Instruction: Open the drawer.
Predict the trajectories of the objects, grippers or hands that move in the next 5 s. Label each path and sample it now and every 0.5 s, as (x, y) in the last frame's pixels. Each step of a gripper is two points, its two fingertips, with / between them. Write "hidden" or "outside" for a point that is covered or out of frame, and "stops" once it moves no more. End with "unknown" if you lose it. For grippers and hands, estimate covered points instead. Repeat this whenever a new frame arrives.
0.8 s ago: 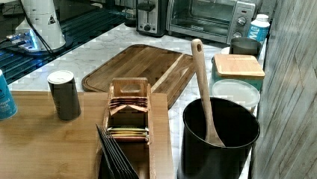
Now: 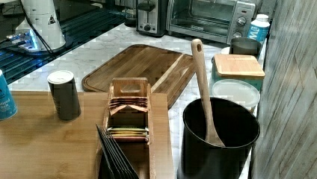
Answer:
black robot gripper: outside outside outside outside outside (87, 68)/(97, 54) (83, 77)/(92, 63) (79, 86)/(87, 71) (78, 94)/(87, 80) (81, 100)/(94, 87) (87, 101)/(99, 92)

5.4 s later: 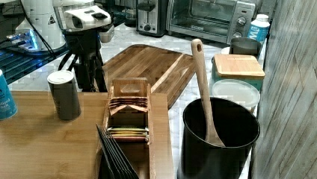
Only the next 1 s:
black robot gripper: (91, 102)/(104, 95) (92, 96)/(102, 90) (92, 90)/(100, 84)

